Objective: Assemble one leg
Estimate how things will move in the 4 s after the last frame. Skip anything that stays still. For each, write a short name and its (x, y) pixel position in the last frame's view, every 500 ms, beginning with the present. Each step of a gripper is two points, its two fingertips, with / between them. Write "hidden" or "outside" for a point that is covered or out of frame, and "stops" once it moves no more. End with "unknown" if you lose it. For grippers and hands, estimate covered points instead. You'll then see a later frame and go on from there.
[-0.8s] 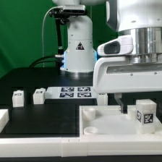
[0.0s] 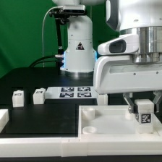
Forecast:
white table leg with markers: (144, 116) (144, 116) (144, 116) (144, 115) (144, 115) (144, 115) (146, 115) (144, 115) (135, 116)
white square tabletop: (120, 122) (121, 122) (121, 122) (120, 121) (120, 121) (120, 121) (120, 121) (119, 120) (110, 120)
gripper: (137, 113)/(152, 112) (136, 112)/(151, 112) (141, 111)/(152, 113) (139, 109)/(155, 113) (134, 110)/outside (134, 111)/outside (141, 111)/(156, 111) (140, 111)/(154, 111) (127, 111)/(141, 113)

